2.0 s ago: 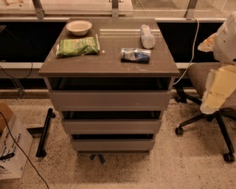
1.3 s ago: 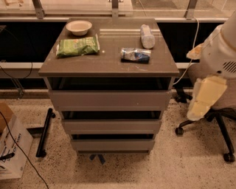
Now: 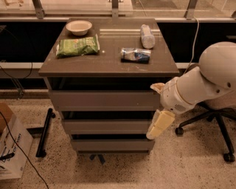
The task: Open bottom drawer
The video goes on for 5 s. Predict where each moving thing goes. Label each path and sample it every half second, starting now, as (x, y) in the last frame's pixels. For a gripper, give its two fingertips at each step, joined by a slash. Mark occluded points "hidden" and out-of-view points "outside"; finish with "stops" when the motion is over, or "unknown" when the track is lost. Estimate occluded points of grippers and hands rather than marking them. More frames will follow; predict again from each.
robot gripper with yellow fingers: (151, 87)/(149, 137) (144, 98)/(142, 145) (141, 109)/(138, 152) (144, 117)/(141, 157) (142, 120)/(139, 159) (140, 124)/(138, 161) (141, 128)/(138, 162) (143, 130)/(140, 162) (143, 132)/(139, 163) (141, 135)/(136, 165) (140, 137)/(134, 166)

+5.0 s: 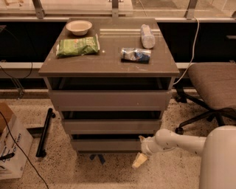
gray drawer: (113, 142) (113, 142) (113, 142) (113, 142) (113, 142) (113, 145) (113, 148) (112, 150) stops
robot gripper with yellow fingers: (140, 137)/(134, 166) (138, 139)/(132, 167) (136, 138)/(129, 165) (136, 137)/(128, 162) (135, 137)/(127, 160) (138, 140)/(133, 156) (140, 144)/(139, 151) (142, 145)/(138, 167) (142, 146)/(137, 174) (141, 148)/(137, 175) (139, 153)/(137, 178)

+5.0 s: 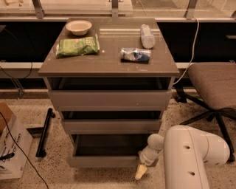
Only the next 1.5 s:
gray drawer: (112, 151) (112, 154) (112, 158) (112, 160)
robot gripper with yellow fingers: (139, 153)/(137, 178) (141, 159)/(139, 182) (142, 165)/(140, 186) (143, 169)/(142, 188)

